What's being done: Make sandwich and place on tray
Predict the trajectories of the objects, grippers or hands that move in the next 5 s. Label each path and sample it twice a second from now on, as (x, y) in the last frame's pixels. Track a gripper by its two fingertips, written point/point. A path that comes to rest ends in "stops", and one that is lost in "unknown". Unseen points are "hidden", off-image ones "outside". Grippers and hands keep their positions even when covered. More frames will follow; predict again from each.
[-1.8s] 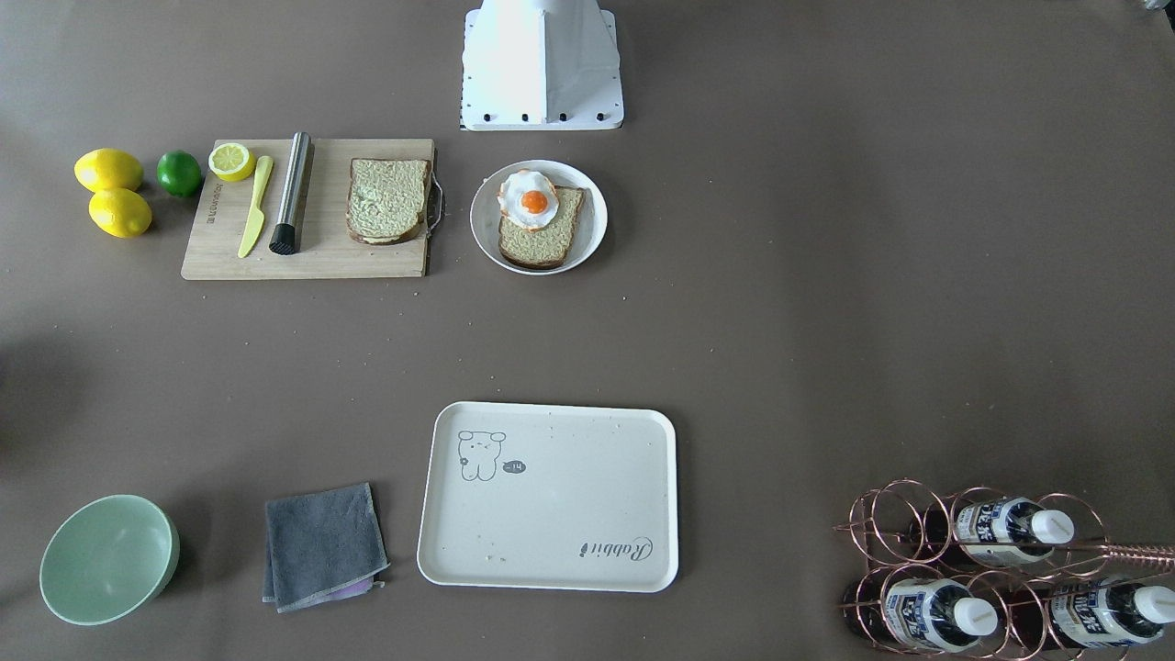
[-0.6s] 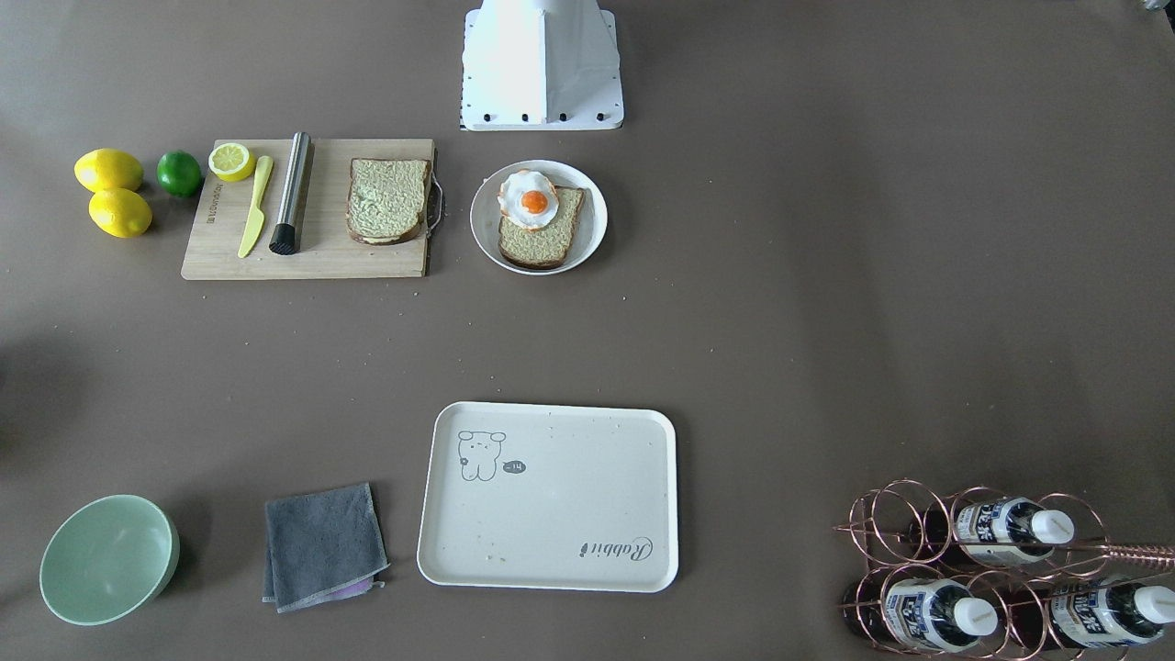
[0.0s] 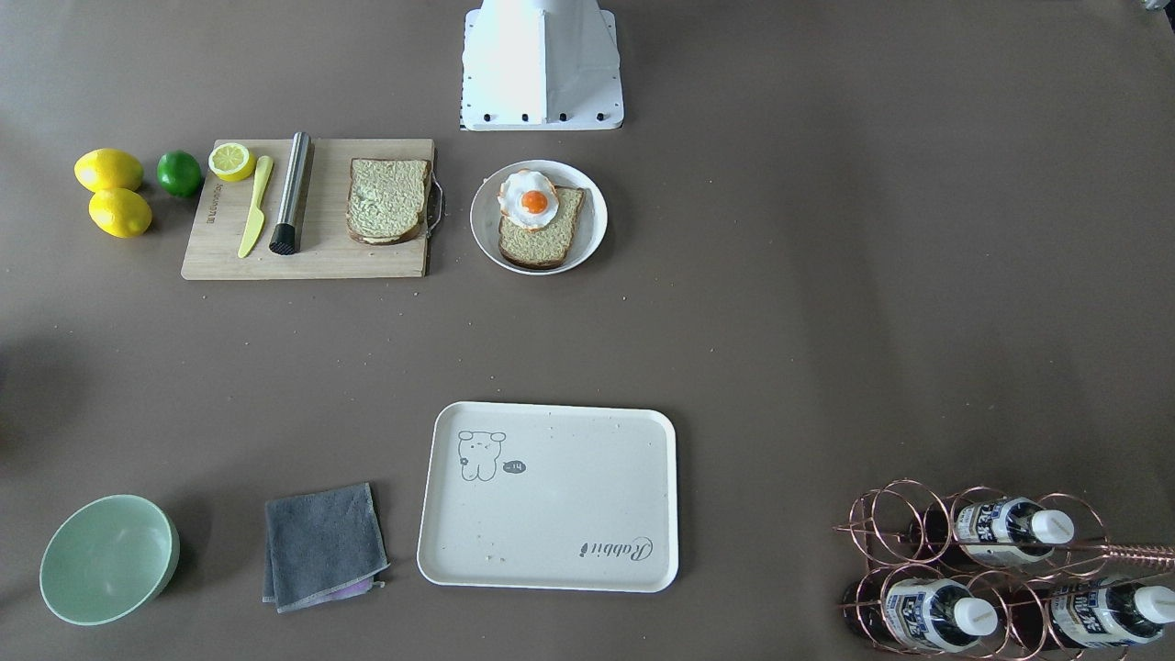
robot's left gripper: outside outside outside outside outside (1139, 311)/(1061, 284) (988, 294)/(920, 276) (843, 276)/(782, 260) (813, 271)/(752, 254) stops
robot's right gripper: outside outside outside outside outside outside (191, 235)/(122, 246) (335, 193)/(277, 201) (378, 162)/(330, 171) (377, 162)/(345, 169) (373, 169)/(344, 175)

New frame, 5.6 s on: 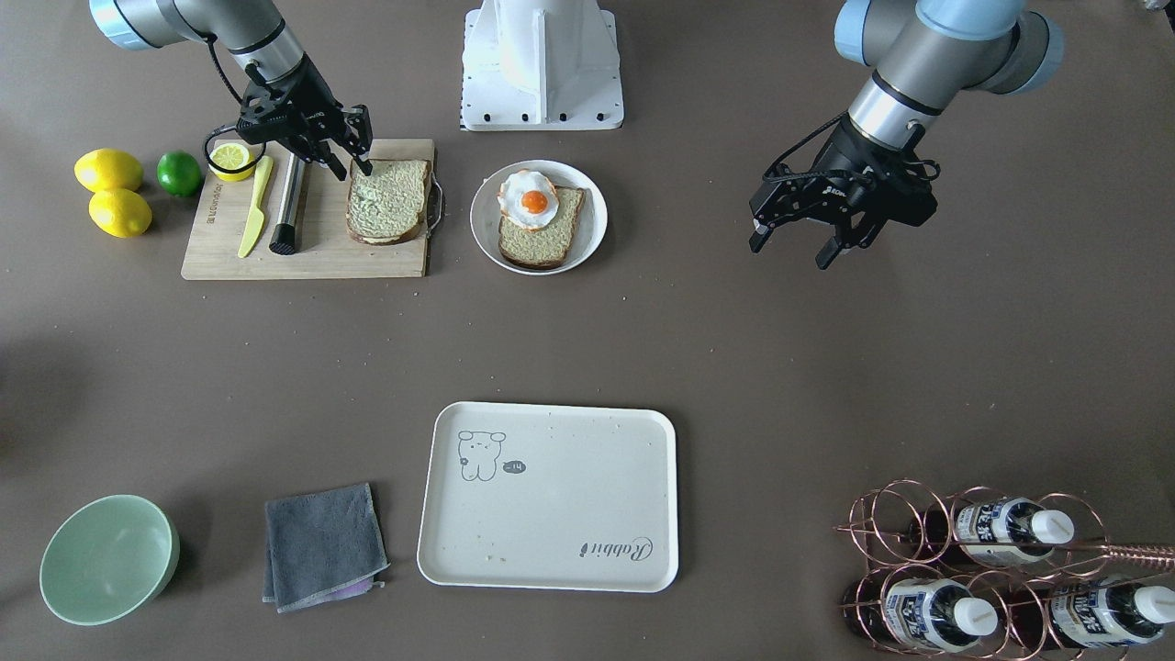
plain bread slice: (389, 200) (388, 199) (388, 199) (409, 196) (469, 190) (499, 196) (524, 203) (543, 210) stops
robot's left gripper: (811, 271)/(750, 254) (811, 271)/(750, 254) (811, 271)/(750, 254) (809, 272)/(748, 254) (803, 274)/(741, 256) (799, 275)/(738, 257) (799, 274)/(738, 256) (796, 274)/(735, 256) (793, 275)/(732, 256) (759, 262)/(700, 242) (687, 240)/(631, 224)
robot's right gripper: (370, 174)/(347, 178) (367, 175)/(352, 178) (359, 176)/(357, 176) (362, 161)/(360, 162) (436, 154)/(434, 155) (501, 163)/(498, 164) (519, 176)/(517, 177) (516, 178)/(513, 179) (519, 178)/(494, 182) (494, 204)/(436, 211) (361, 288)/(288, 293)

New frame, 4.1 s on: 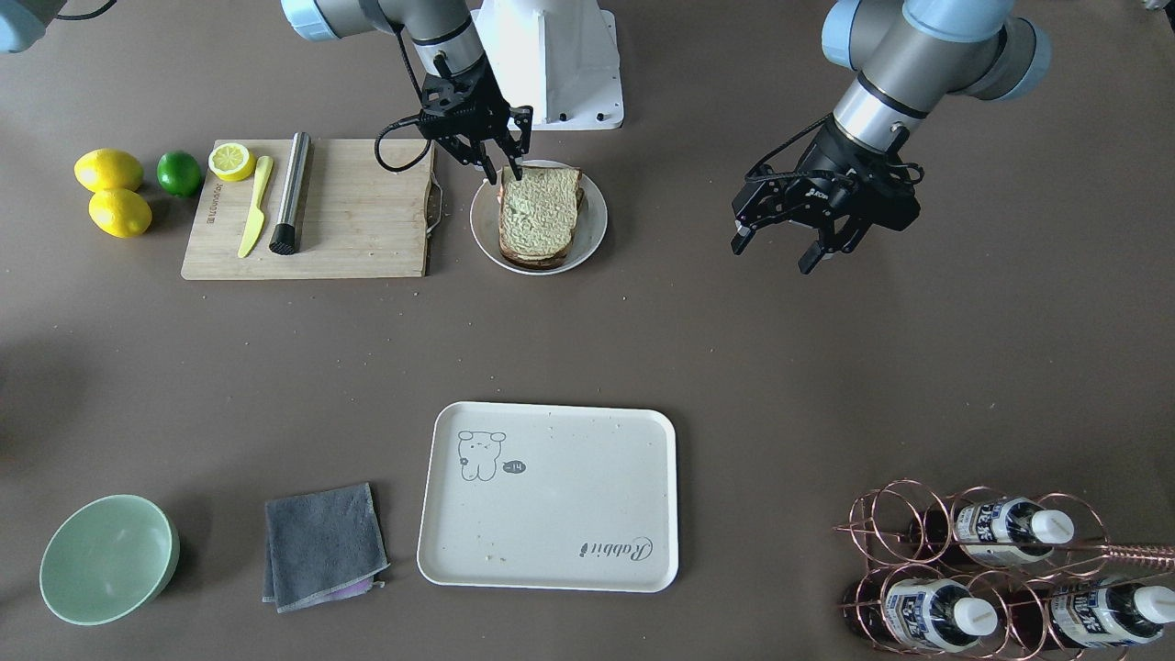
plain bread slice: (540, 211) (540, 211) (540, 211) (540, 211) (540, 211) (540, 211) (538, 213) (534, 217) (531, 223) (531, 296) (532, 370)
round white plate: (540, 217) (540, 217) (540, 217) (540, 217) (540, 217) (540, 217) (539, 218) (535, 221) (532, 227) (535, 299) (537, 371)
brown-crusted bread slice: (540, 226) (540, 226) (540, 226) (540, 226) (540, 226) (540, 226) (539, 227) (535, 230) (532, 236) (534, 308) (535, 380)
robot's left gripper: (791, 275)/(730, 256) (742, 256)/(683, 236) (666, 232)/(611, 218) (637, 218)/(585, 209) (629, 217)/(583, 210) (611, 222)/(587, 218) (610, 224)/(591, 221) (601, 223)/(599, 222) (595, 226)/(593, 226) (600, 259)/(598, 259) (603, 347)/(601, 346)
robot's right gripper: (520, 179)/(487, 185) (467, 225)/(404, 230) (319, 308)/(243, 314) (196, 335)/(111, 342) (178, 336)/(92, 343) (175, 336)/(89, 343) (174, 337)/(88, 343) (159, 333)/(73, 340) (42, 312)/outside outside outside

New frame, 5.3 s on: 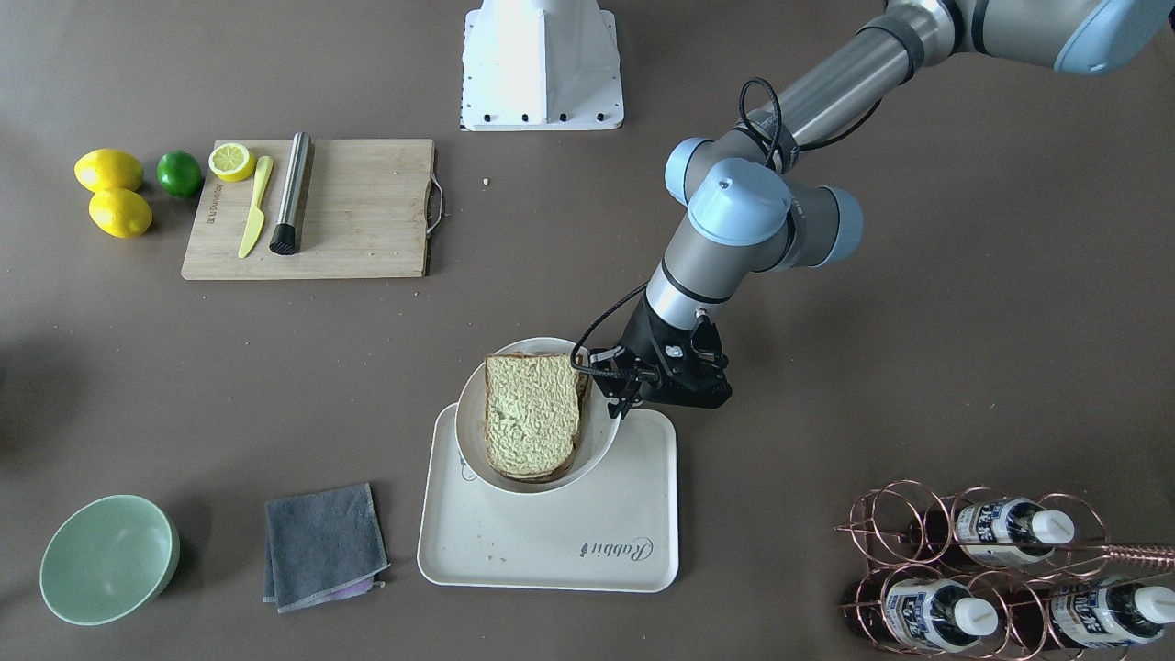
plain bread slice: (532, 415) (534, 447) (535, 479) (537, 491) stops
round white plate: (538, 415) (538, 447) (538, 479) (538, 490) stops
brown-crusted bread slice: (536, 424) (537, 455) (538, 485) (538, 496) stops
robot's left gripper: (610, 413)/(608, 412) (619, 477)/(616, 477) (612, 484)/(610, 483) (636, 485)/(586, 477) (703, 439)/(636, 422) (861, 361)/(800, 341) (1073, 282)/(1010, 259) outside/(1114, 229) outside outside outside

